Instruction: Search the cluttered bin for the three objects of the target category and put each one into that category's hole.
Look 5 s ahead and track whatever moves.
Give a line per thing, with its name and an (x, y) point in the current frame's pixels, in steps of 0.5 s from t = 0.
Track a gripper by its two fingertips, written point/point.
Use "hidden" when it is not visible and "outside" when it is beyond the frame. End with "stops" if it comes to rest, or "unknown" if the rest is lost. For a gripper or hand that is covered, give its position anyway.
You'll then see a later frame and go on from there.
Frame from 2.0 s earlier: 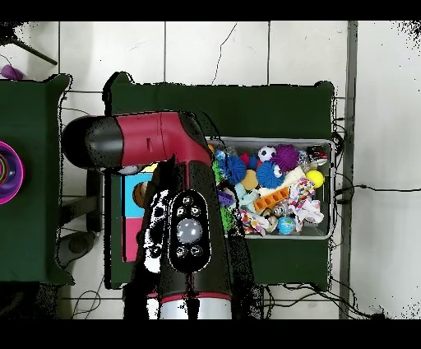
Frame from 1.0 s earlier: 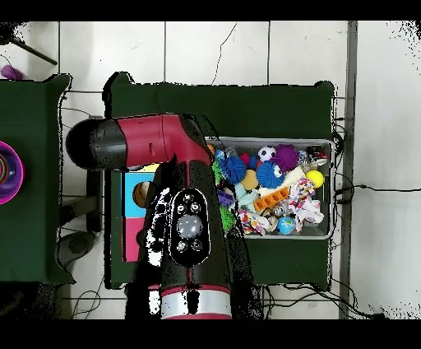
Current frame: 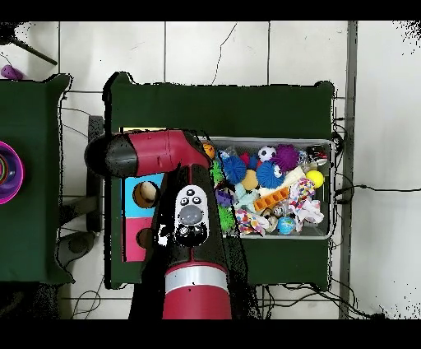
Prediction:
gripper: (151, 138)/(151, 138) (151, 136)/(151, 136) (150, 135)/(150, 135) (148, 138)/(148, 138) (148, 149)/(148, 149) (148, 150)/(148, 150) (150, 150)/(150, 150) (150, 148)/(150, 148) (149, 147)/(149, 147) (143, 156)/(143, 156) (132, 168)/(132, 168)

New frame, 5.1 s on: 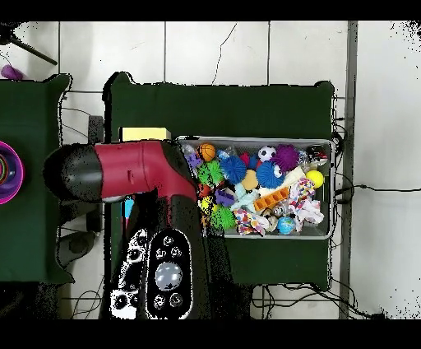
gripper: (136, 164)/(136, 164) (181, 151)/(181, 151) (210, 158)/(210, 158) (199, 172)/(199, 172) (190, 178)/(190, 178) (189, 176)/(189, 176) (188, 189)/(188, 189) (193, 203)/(193, 203) (214, 212)/(214, 212) (226, 212)/(226, 212) (216, 209)/(230, 208)

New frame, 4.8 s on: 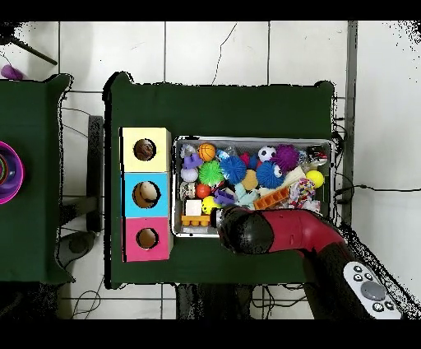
gripper: (223, 210)/(228, 209) (215, 208)/(228, 207) (218, 207)/(232, 206) (234, 202)/(247, 202) (246, 192)/(260, 192) (249, 189)/(262, 188) (240, 194)/(253, 192) (236, 205)/(249, 203) (242, 218)/(255, 217) (245, 223)/(258, 221) (242, 225)/(254, 222)

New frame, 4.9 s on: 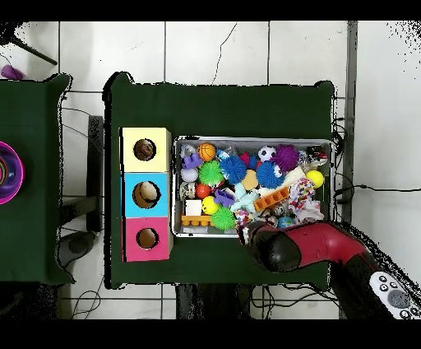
crumpled paper with colourful spots: (249, 223) (247, 224) (246, 225) (245, 223) (236, 218) (219, 211) (181, 220) (159, 228) (156, 225) (155, 214) (153, 205)
gripper: (244, 225)/(256, 222) (236, 227)/(248, 223) (239, 226)/(239, 226) (239, 226)/(239, 226) (241, 220)/(241, 220) (216, 214)/(216, 214) (178, 224)/(178, 224) (160, 233)/(160, 233) (157, 233)/(157, 233) (158, 218)/(158, 218) (156, 211)/(156, 211)

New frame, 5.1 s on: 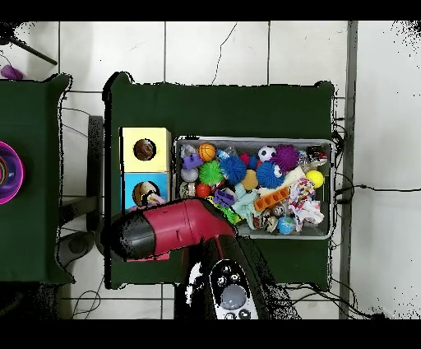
gripper: (156, 210)/(156, 210) (153, 205)/(153, 205) (144, 189)/(144, 189) (143, 179)/(143, 179) (143, 168)/(143, 168) (143, 155)/(143, 155) (143, 141)/(143, 141) (143, 137)/(143, 137) (144, 140)/(144, 140) (148, 144)/(148, 144) (149, 144)/(149, 144)

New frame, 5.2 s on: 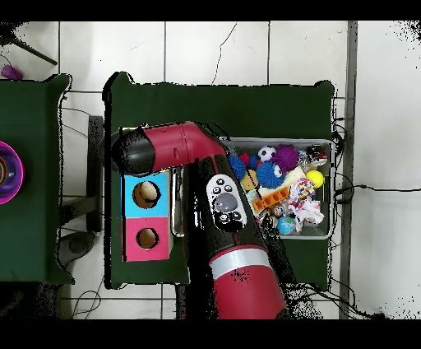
gripper: (149, 143)/(149, 143) (148, 143)/(148, 143) (147, 145)/(147, 145) (150, 152)/(150, 152) (151, 148)/(151, 148) (152, 149)/(152, 149) (152, 152)/(152, 152) (143, 150)/(154, 148) (143, 150)/(154, 148) (143, 152)/(154, 150) (141, 160)/(153, 158)

